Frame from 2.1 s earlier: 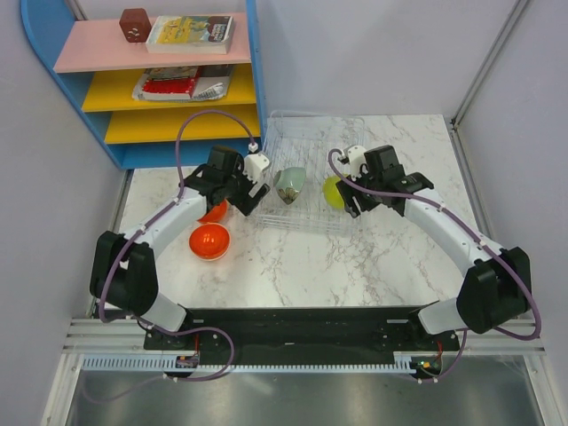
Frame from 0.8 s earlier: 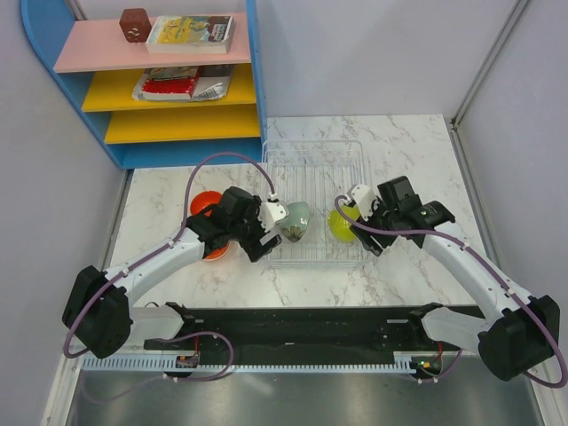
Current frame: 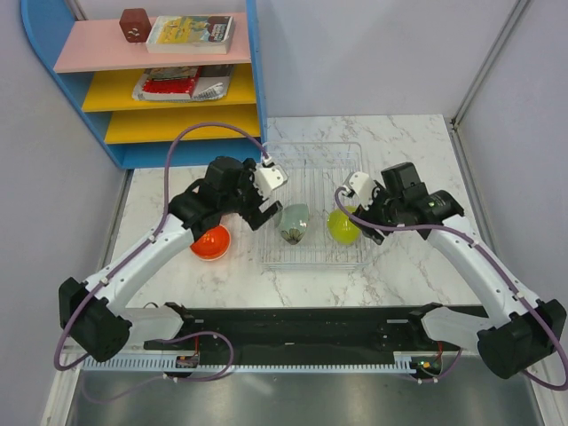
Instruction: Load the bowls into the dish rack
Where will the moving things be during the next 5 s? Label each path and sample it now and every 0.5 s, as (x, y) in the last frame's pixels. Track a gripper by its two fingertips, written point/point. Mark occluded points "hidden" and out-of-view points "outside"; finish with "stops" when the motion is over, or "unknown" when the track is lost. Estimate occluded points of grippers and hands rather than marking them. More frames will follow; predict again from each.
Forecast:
red-orange bowl: hidden (209, 207) (209, 207) (209, 205) (222, 186) (264, 192) (272, 195) (277, 191) (278, 190) (279, 192) (290, 182)
robot's left gripper: (254, 185)/(272, 212) (179, 193)/(205, 202) (187, 210)/(209, 216) (199, 208)/(199, 208) (209, 167)/(209, 167) (264, 176)/(264, 176) (271, 177)/(271, 177) (275, 173)/(275, 173) (279, 173)/(279, 173) (275, 160)/(283, 181) (238, 151)/(256, 174)
robot's right gripper: (364, 233)/(376, 212) (353, 194)/(378, 168) (349, 189)/(374, 165) (342, 188)/(367, 165) (307, 170)/(324, 155) (295, 175)/(300, 177) (295, 180)/(299, 184) (288, 187)/(292, 191) (288, 187)/(290, 191) (288, 189)/(291, 193) (292, 191)/(300, 194)

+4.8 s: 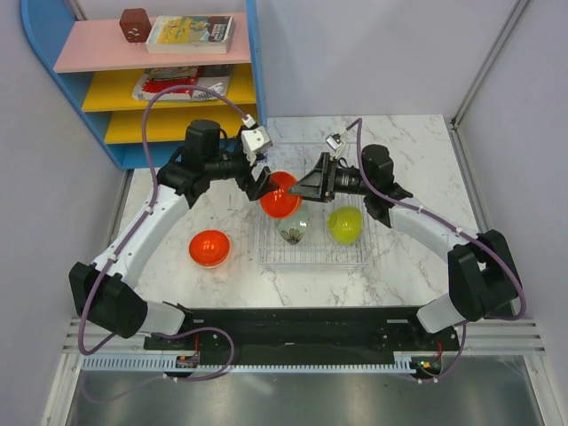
red-orange bowl: (281, 194) (305, 161) hidden hidden hidden (334, 170) (334, 170) (334, 170) (332, 172) (331, 173) (330, 175)
robot's left gripper: (264, 158)/(278, 185) (203, 179)/(224, 196) (194, 226)/(214, 238) (196, 240)/(209, 250) (200, 247)/(204, 251) (190, 234)/(208, 250) (181, 232)/(201, 247) (186, 240)/(196, 247) (189, 242)/(192, 244) (188, 233)/(191, 235) (181, 233)/(195, 242)
robot's right gripper: (289, 191)/(294, 195) (304, 160)/(322, 159) (323, 175)/(344, 166) (323, 178)/(340, 164) (326, 178)/(342, 164) (326, 177)/(341, 163) (326, 177)/(341, 163) (326, 177)/(341, 163) (323, 180)/(340, 164) (318, 183)/(337, 164) (314, 183)/(334, 165)

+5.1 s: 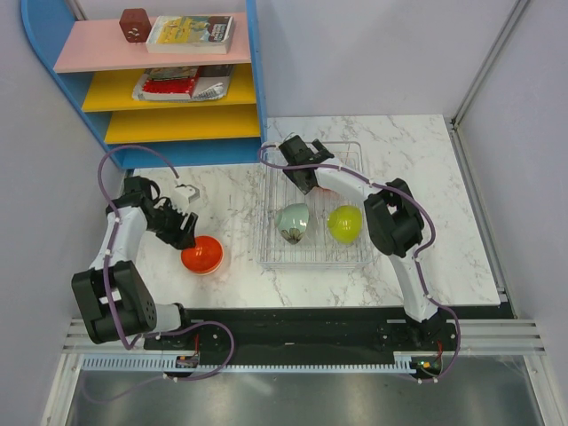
red-orange bowl: (329, 176) (329, 176) (329, 176) (329, 176) (330, 175) (332, 175) (339, 175) stops
red-orange bowl: (201, 254) (201, 254) (200, 261) (195, 245) (209, 224) (215, 218) (220, 204) (246, 181) (273, 170) (283, 170) (286, 172)
robot's left gripper: (180, 235)/(195, 245) (178, 244)/(188, 250) (184, 252)/(185, 253) (182, 234)/(182, 234) (197, 208)/(197, 208) (203, 204)/(203, 204) (207, 190)/(207, 190) (236, 168)/(236, 168) (270, 153)/(270, 153) (274, 153)/(274, 153) (278, 157)/(278, 157)
robot's right gripper: (314, 183)/(334, 165) (312, 185)/(332, 167) (309, 184)/(330, 167) (309, 185)/(331, 167) (309, 184)/(332, 167) (312, 181)/(335, 166) (321, 173)/(345, 161) (303, 154)/(324, 147) (292, 175)/(299, 178) stops

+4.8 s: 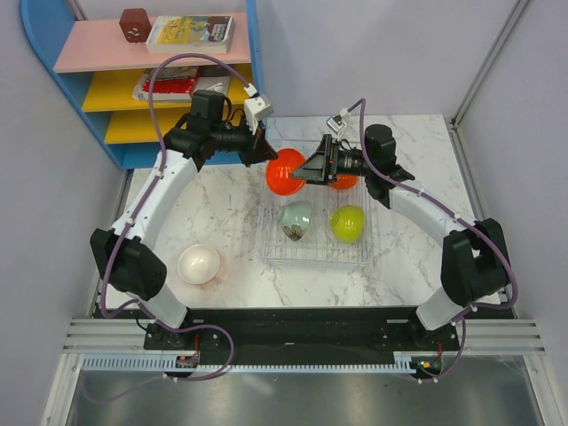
red-orange bowl: (286, 172) (285, 172) (285, 172) (294, 165) (311, 159) (315, 172) (305, 168) (294, 170) (283, 173) stops
robot's left gripper: (278, 156)/(278, 156) (277, 159)/(277, 159) (276, 154)/(277, 156) (261, 144)/(276, 165) (200, 181)/(220, 193) (185, 207)/(205, 216) (185, 210)/(204, 221) (184, 211)/(203, 221) (184, 212)/(203, 222) (184, 212)/(203, 222) (170, 218)/(194, 228)
robot's right gripper: (291, 175)/(297, 179) (296, 170)/(301, 174) (297, 167)/(300, 171) (297, 172)/(304, 176) (313, 147)/(331, 146) (302, 171)/(321, 161) (296, 170)/(313, 157) (294, 172)/(309, 158) (278, 185)/(297, 166) (278, 182)/(298, 163) (293, 160)/(315, 144)

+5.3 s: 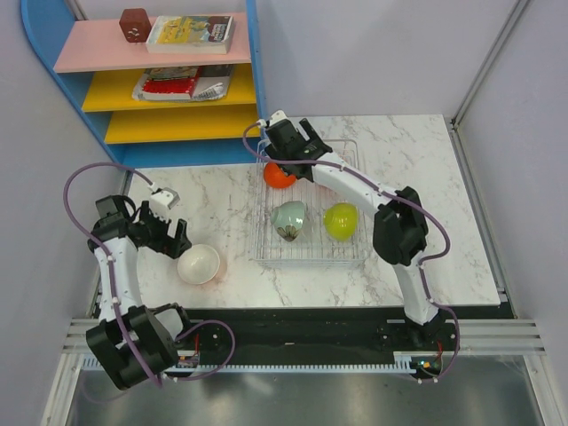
orange bowl with white inside: (199, 264) (199, 264) (196, 264) (190, 262) (203, 219) (253, 187) (271, 178) (274, 178) (274, 178) (275, 180) (278, 184)
robot's left gripper: (167, 231)/(190, 244) (171, 248)/(190, 263) (179, 257)/(188, 264) (184, 258)/(184, 258) (206, 201)/(206, 201) (260, 170)/(260, 170) (275, 165)/(275, 165) (277, 164)/(277, 164) (277, 163)/(277, 163) (277, 162)/(279, 166) (267, 157)/(275, 176)
robot's right gripper: (294, 161)/(318, 144) (301, 154)/(329, 136) (301, 156)/(329, 137) (301, 156)/(329, 137) (294, 160)/(320, 151) (284, 171)/(296, 175) (283, 171)/(291, 177) (283, 174)/(290, 181) (284, 177)/(289, 182) (285, 177)/(289, 184) (286, 184)/(293, 190)

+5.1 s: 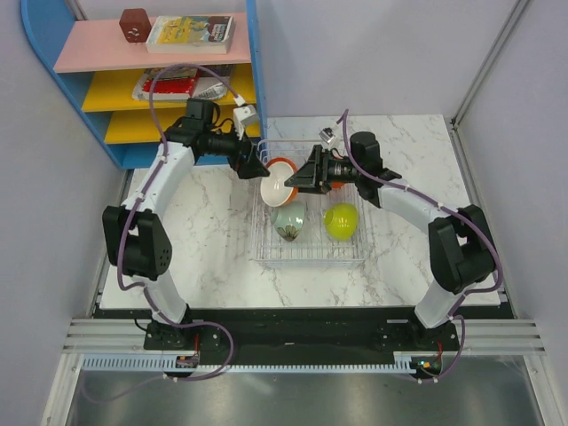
orange bowl with white inside: (279, 185) (309, 149) (310, 170) (310, 175) (308, 183) (307, 185) (306, 185) (308, 189) (307, 194) stops
robot's left gripper: (260, 155)/(269, 173) (220, 178)/(234, 192) (209, 194)/(222, 206) (211, 197)/(223, 208) (212, 197)/(224, 209) (213, 198)/(224, 209) stops
robot's right gripper: (287, 184)/(294, 189) (302, 153)/(321, 150) (301, 174)/(319, 161) (303, 181)/(318, 164) (301, 192)/(312, 173) (306, 194)/(313, 173) (307, 194)/(316, 167) (308, 200)/(317, 173) (308, 204)/(317, 178) (323, 170)/(343, 147) (371, 180)/(401, 156)

